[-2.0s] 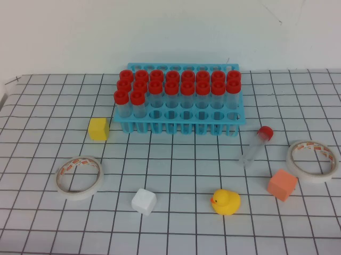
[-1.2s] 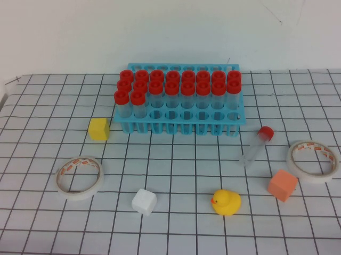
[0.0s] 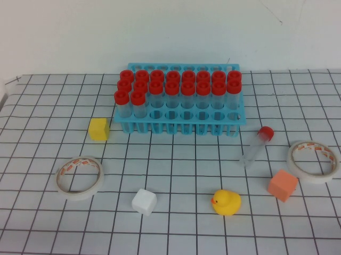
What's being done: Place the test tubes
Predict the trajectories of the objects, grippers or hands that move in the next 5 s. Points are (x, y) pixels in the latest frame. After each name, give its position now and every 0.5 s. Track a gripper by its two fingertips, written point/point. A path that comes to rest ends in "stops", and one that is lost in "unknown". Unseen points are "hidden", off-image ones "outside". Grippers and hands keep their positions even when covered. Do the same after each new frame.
clear test tube with red cap: (256, 146) (256, 146) (256, 146) (256, 146) (256, 146) (256, 146) (256, 146) (256, 146) (257, 146) (258, 146) (300, 89)
left gripper: outside outside outside outside outside (43, 227)/(45, 232) (43, 223)/(45, 228) (45, 221)/(48, 225) stops
right gripper: outside outside outside outside outside (269, 151)/(273, 154) (244, 155)/(270, 151) (239, 161)/(270, 156) (246, 161)/(271, 157) (256, 161)/(273, 158) (297, 105)/(314, 101)

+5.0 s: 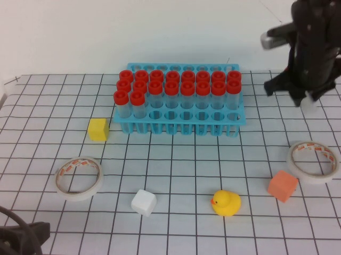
clear test tube with red cap: (300, 89) (313, 32) (255, 78) (198, 150) (158, 185) (140, 180) (137, 187) (133, 195) (131, 195) (124, 188) (114, 174)
left gripper: (46, 223)/(50, 227) (45, 224)/(49, 228) (47, 227)/(50, 231) (4, 168)/(9, 173) (45, 156)/(52, 160) (100, 176)/(107, 182) (108, 168)/(122, 177) (117, 160)/(137, 171) (118, 158)/(139, 171) (115, 152)/(136, 171) (105, 138)/(127, 158)
right gripper: (297, 105)/(314, 101) (308, 55)/(327, 48) (252, 133)/(254, 101) (191, 172)/(211, 154) (153, 203)/(170, 184) (133, 199)/(150, 178) (130, 209)/(147, 186) (128, 218)/(144, 194) (136, 217)/(154, 190) (175, 208)/(194, 168) outside

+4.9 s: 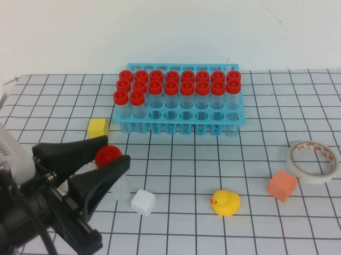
clear test tube with red cap: (115, 175) (109, 171) (100, 168) (95, 167) (93, 140) (120, 99) (152, 78) (159, 83) (156, 94) (156, 97) (156, 99)
left gripper: (106, 139)/(128, 159) (100, 136)/(123, 155) (92, 132)/(116, 151) (84, 131)/(108, 146) (71, 106)/(95, 111) (97, 68)/(121, 71) (137, 50)/(159, 55) (148, 59)/(168, 63) (146, 72)/(166, 76) (148, 76)/(167, 79) (147, 79)/(166, 82)

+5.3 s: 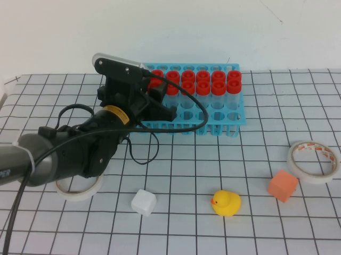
clear test tube with red cap: (156, 101) (155, 107) (155, 111) stops
left gripper: (147, 81)/(166, 84) (140, 57)/(161, 59) (136, 43)/(158, 44) outside outside outside outside outside outside outside outside

